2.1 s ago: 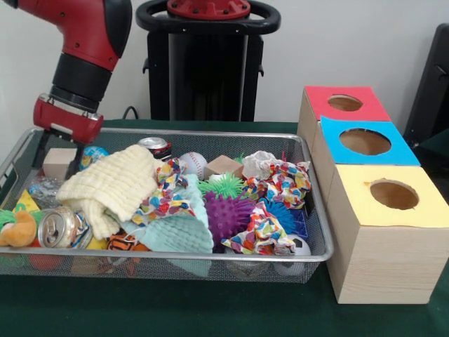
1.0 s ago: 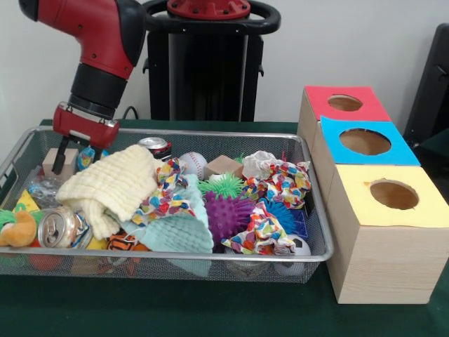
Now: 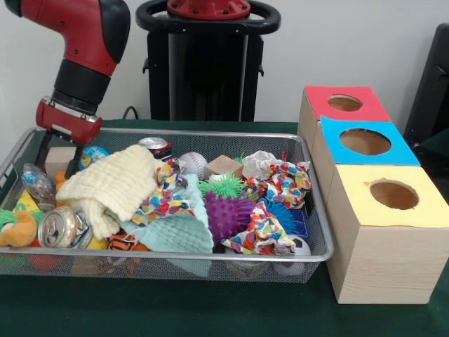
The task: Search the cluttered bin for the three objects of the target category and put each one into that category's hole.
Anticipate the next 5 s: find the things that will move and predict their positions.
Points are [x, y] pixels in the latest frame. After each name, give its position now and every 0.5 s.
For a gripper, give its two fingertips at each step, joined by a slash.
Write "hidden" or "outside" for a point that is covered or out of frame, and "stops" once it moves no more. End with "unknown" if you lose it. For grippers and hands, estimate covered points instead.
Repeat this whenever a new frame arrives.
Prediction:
crushed plastic bottle with blue label: [39, 187] [39, 187] [39, 186] [29, 186] [24, 186] [27, 183] [32, 185] [33, 186] [36, 185] [42, 186] [46, 188]
gripper: [61, 174]/[38, 165] [60, 173]/[38, 165] [58, 172]/[36, 164] [45, 175]/[23, 167] [45, 183]/[23, 176] [40, 188]/[18, 180] [27, 186]/[27, 186] [27, 187]/[27, 187] [34, 193]/[34, 193] [45, 199]/[45, 199] [60, 204]/[41, 199]

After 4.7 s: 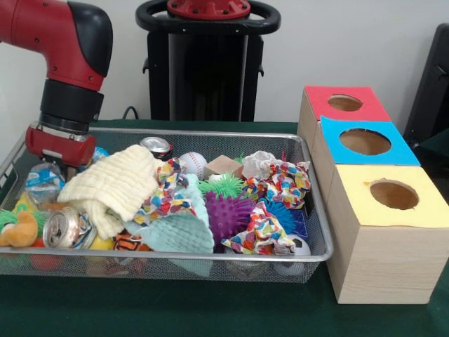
crushed plastic bottle with blue label: [44, 186] [46, 189] [54, 192] [56, 193] [56, 201] [56, 201] [56, 201] [56, 201] stops
gripper: [49, 199]/[48, 199] [66, 207]/[43, 201] [76, 212]/[52, 207] [90, 196]/[67, 191] [91, 163]/[68, 156] [89, 159]/[66, 152] [108, 167]/[85, 161] [114, 177]/[93, 173] [110, 188]/[90, 184] [113, 191]/[92, 188] [107, 189]/[86, 185]

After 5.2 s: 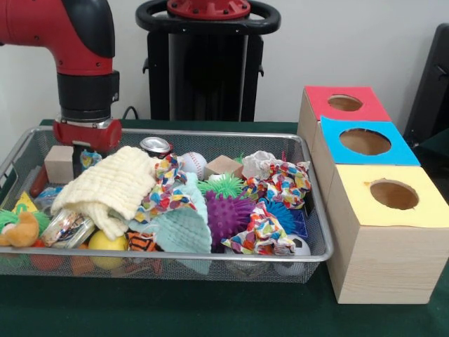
gripper: [101, 186]/[80, 183] [96, 184]/[73, 180] [98, 187]/[76, 184] [94, 189]/[73, 186] [90, 186]/[70, 183] [92, 188]/[71, 185] [91, 189]/[69, 187] [88, 190]/[67, 188] [87, 189]/[66, 188] [84, 189]/[62, 189] [77, 187]/[55, 187]

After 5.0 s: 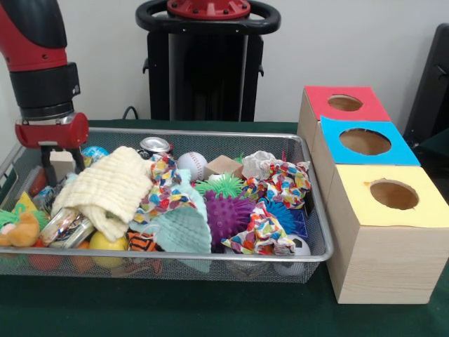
cream knitted cloth: [106, 190] [105, 190] [105, 190] [105, 190] [105, 190] [106, 190] [128, 195] [145, 198] [158, 192] [169, 184] [180, 179]
mint green cloth: [172, 219] [171, 218] [171, 218] [172, 218] [172, 218] [173, 218] [188, 219] [201, 219] [196, 211] [194, 196] [196, 186]
crushed black can: hidden hidden hidden hidden hidden hidden hidden hidden hidden [152, 131] [163, 120]
crumpled polka-dot paper: [163, 189] [163, 189] [163, 189] [163, 189] [163, 189] [163, 188] [183, 188] [199, 189] [212, 192] [219, 193] [222, 194]
gripper: [77, 187]/[55, 187] [75, 186]/[52, 187] [73, 188]/[49, 188] [85, 196]/[62, 197] [89, 200]/[71, 201] [86, 200]/[73, 200] [126, 206]/[111, 208] [147, 211]/[131, 213] [150, 185]/[133, 185] [163, 141]/[146, 141] [179, 115]/[161, 115]

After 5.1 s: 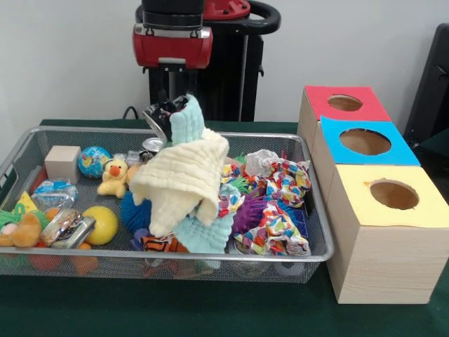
cream knitted cloth: [182, 178] [126, 192] [119, 195] stops
mint green cloth: [196, 185] [180, 214] stops
crushed black can: [166, 117] [100, 171] [85, 184] stops
crumpled polka-dot paper: [223, 194] [184, 187] stops
gripper: [181, 114]/[164, 113] [197, 114]/[169, 113] [197, 122]/[169, 122] [191, 123]/[163, 123] [121, 120]/[94, 117] [47, 126]/[25, 120] [62, 133]/[45, 124] [70, 138]/[56, 128] [69, 139]/[55, 128] [70, 140]/[55, 129] [59, 157]/[44, 146]

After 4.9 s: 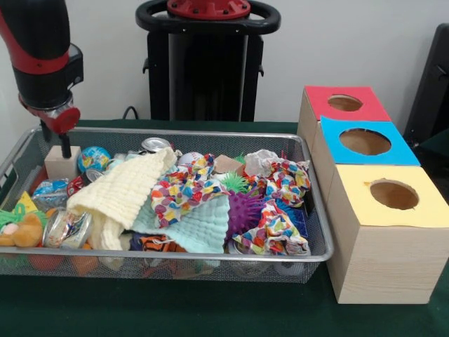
gripper: [65, 146]/[51, 135] [53, 161]/[38, 149] [28, 130]/[11, 117] [7, 124]/outside [14, 133]/outside [17, 142]/[1, 129] [28, 161]/[11, 149] [37, 175]/[20, 163] [49, 195]/[32, 184] [55, 204]/[38, 194] [54, 206]/[37, 196]

